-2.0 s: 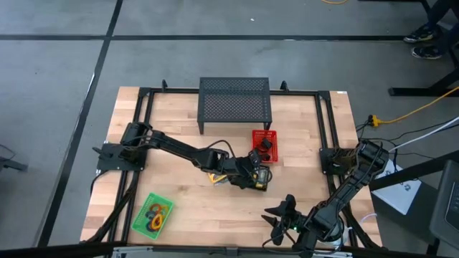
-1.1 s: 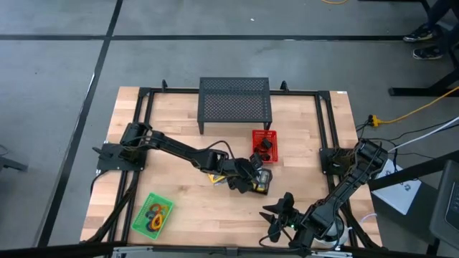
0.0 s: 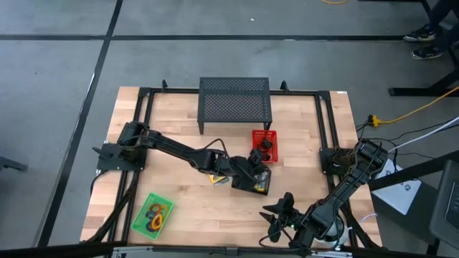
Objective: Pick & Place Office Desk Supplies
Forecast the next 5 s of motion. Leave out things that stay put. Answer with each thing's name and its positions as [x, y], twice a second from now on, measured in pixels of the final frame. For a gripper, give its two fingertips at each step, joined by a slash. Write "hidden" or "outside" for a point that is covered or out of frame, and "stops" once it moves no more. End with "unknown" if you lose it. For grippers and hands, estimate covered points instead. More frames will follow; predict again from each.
yellow and green battery pack: [216, 171] [215, 171] [215, 171] [215, 171] [213, 168] [214, 169] [214, 169] [214, 169] [214, 169] [212, 169] [206, 171]
robot's left gripper: [267, 163]/[264, 166] [249, 160]/[247, 165] [238, 163]/[236, 167] [221, 166]/[220, 170] [215, 164]/[214, 168] [206, 164]/[206, 168] [209, 166]/[209, 166] [207, 167]/[207, 167] [202, 172]/[202, 172] [200, 175]/[200, 175] [198, 178]/[198, 178]

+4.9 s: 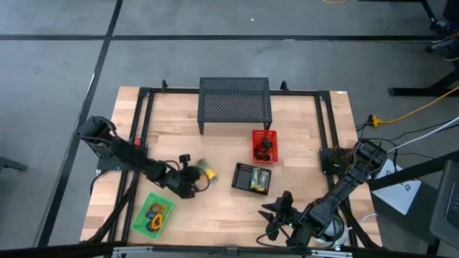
robot's left gripper: [198, 179]/[198, 179] [198, 179]/[198, 179] [199, 179]/[199, 179] [200, 178]/[200, 179] [201, 178]/[201, 178] [201, 178]/[201, 178] [202, 178]/[202, 178] [204, 180]/[204, 180] [207, 195]/[207, 196] [214, 187]/[213, 191] [217, 180]/[214, 186]

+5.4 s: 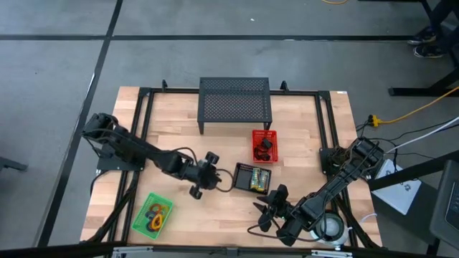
yellow and green battery pack: hidden hidden hidden hidden hidden [235, 170] [238, 171] [244, 172] [251, 171] stops
robot's left gripper: [218, 178]/[216, 183] [218, 178]/[216, 183] [219, 178]/[217, 182] [216, 178]/[215, 179] [224, 178]/[224, 179] [235, 172]/[235, 172] [248, 167]/[248, 167] [248, 168]/[248, 168] [257, 171]/[257, 171] [259, 173]/[259, 173] [258, 176]/[258, 177]

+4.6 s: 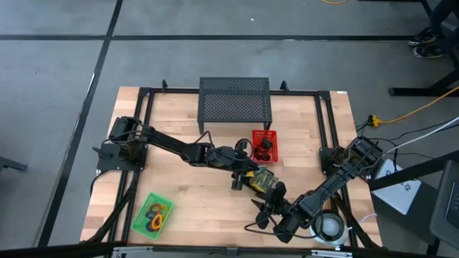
yellow and green battery pack: [255, 173] [250, 173] [246, 171] [243, 171] [244, 171] [246, 172] [247, 173] [252, 174] stops
robot's left gripper: [258, 174]/[258, 174] [258, 175]/[258, 178] [255, 170]/[254, 179] [231, 157]/[231, 165] [227, 161]/[227, 161] [232, 169]/[232, 169] [238, 176]/[238, 176] [244, 178]/[243, 179] [244, 172]/[244, 172] [215, 173]/[214, 175] [179, 199]/[176, 205]

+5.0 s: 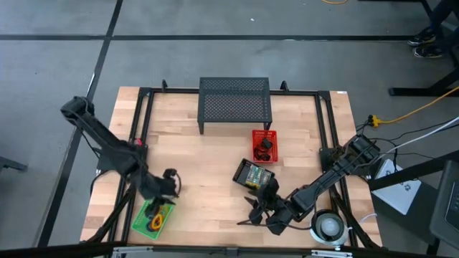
green basket with scissors: [153, 216] [153, 216] [153, 216] [153, 216] [153, 216] [161, 208] [176, 195] [209, 169] [222, 162] [227, 147] [221, 124]
robot's left gripper: [179, 199]/[176, 205] [168, 200]/[165, 206] [162, 194]/[160, 200] [148, 216]/[145, 223] [145, 232]/[142, 239] [145, 225]/[143, 230] [165, 214]/[165, 214] [197, 188]/[197, 188] [215, 178]/[215, 179] [219, 170]/[219, 170] [213, 144]/[213, 144]
robot's right gripper: [245, 197]/[248, 192] [244, 196]/[248, 191] [244, 196]/[247, 191] [244, 195]/[247, 190] [242, 191]/[246, 186] [242, 191]/[245, 186] [242, 191]/[245, 186] [238, 186]/[241, 180] [234, 220]/[236, 211] outside/[257, 253] [300, 241]/[294, 233]

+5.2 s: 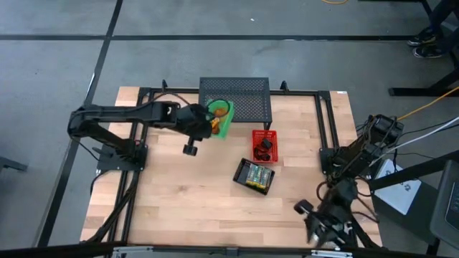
green basket with scissors: [218, 119] [213, 97] [214, 97] [214, 98] [213, 97] [211, 95] stops
robot's left gripper: [212, 139]/[212, 139] [209, 117]/[209, 117] [210, 115]/[210, 115] [210, 116]/[210, 116] [210, 116]/[210, 116] [209, 111]/[209, 111] [209, 111]/[209, 112] [212, 106]/[212, 113] [215, 106]/[214, 115] [224, 114]/[223, 123] [236, 132]/[235, 141]
robot's right gripper: [314, 248]/[306, 242] [313, 246]/[305, 240] [330, 222]/[323, 216] [331, 216]/[325, 210] [338, 215]/[331, 209] [340, 217]/[333, 211] [340, 217]/[333, 211] [342, 216]/[335, 210] [338, 205]/[332, 198] [299, 180]/[296, 172] [290, 161]/[291, 153]

